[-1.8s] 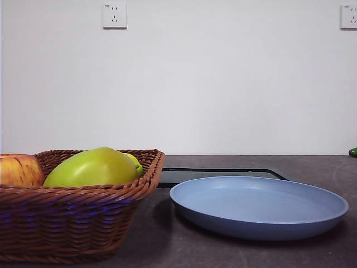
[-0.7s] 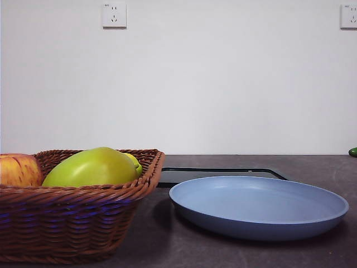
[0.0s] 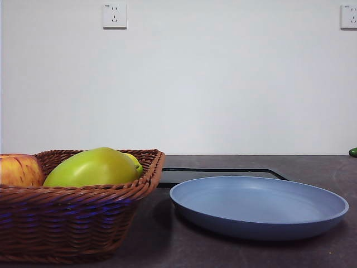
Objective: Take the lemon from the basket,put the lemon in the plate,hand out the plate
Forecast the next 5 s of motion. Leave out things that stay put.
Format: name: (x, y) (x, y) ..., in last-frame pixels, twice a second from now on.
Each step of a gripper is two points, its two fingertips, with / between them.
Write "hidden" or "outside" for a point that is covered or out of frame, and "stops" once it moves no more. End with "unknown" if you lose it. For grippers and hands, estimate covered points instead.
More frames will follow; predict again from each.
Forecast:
yellow-green lemon: (124, 169) (124, 169) (124, 169) (124, 169) (124, 169) (124, 169) (124, 169) (127, 167) (134, 144) (162, 74) (227, 69)
blue plate: (259, 208) (259, 208) (259, 208) (259, 208) (259, 208) (261, 157) (262, 116) (261, 115) (264, 117) (270, 124) (262, 120)
left gripper: outside (15, 27)/(0, 45) (47, 36)/(27, 58) (63, 37)/(33, 68) (65, 36)/(33, 69) (98, 93)/(57, 121) (127, 142)/(77, 165) (132, 151)/(80, 172) (135, 128)/(99, 146) (167, 54)/(143, 80) (241, 54)/(208, 63)
right gripper: outside outside (331, 116)/(356, 124) (311, 178)/(342, 188) (318, 204)/(326, 207) (319, 154)/(327, 156) (320, 114)/(328, 116) (319, 112)/(327, 115) (322, 114)/(330, 116) (329, 119)/(337, 122) (324, 120)/(331, 123)

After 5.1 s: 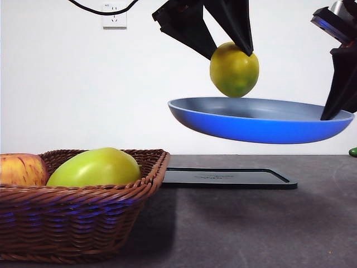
yellow-green lemon: (234, 70) (209, 112) (202, 127) (195, 143) (198, 157) (200, 160) stops
blue plate: (261, 119) (263, 129) (244, 138) (227, 150) (227, 165) (230, 169) stops
left gripper: (250, 55)/(215, 61) (246, 84)/(210, 89) outside outside outside outside outside outside (28, 11)/(27, 20) (28, 9)/(28, 18) outside
right gripper: (323, 120)/(330, 123) (326, 126)/(334, 129) (299, 136)/(305, 138) (273, 149)/(278, 150) (266, 161)/(278, 167) (272, 120)/(291, 128) (272, 42)/(279, 46) outside (336, 16)/(338, 23) (336, 10)/(338, 17) (337, 6)/(339, 14)

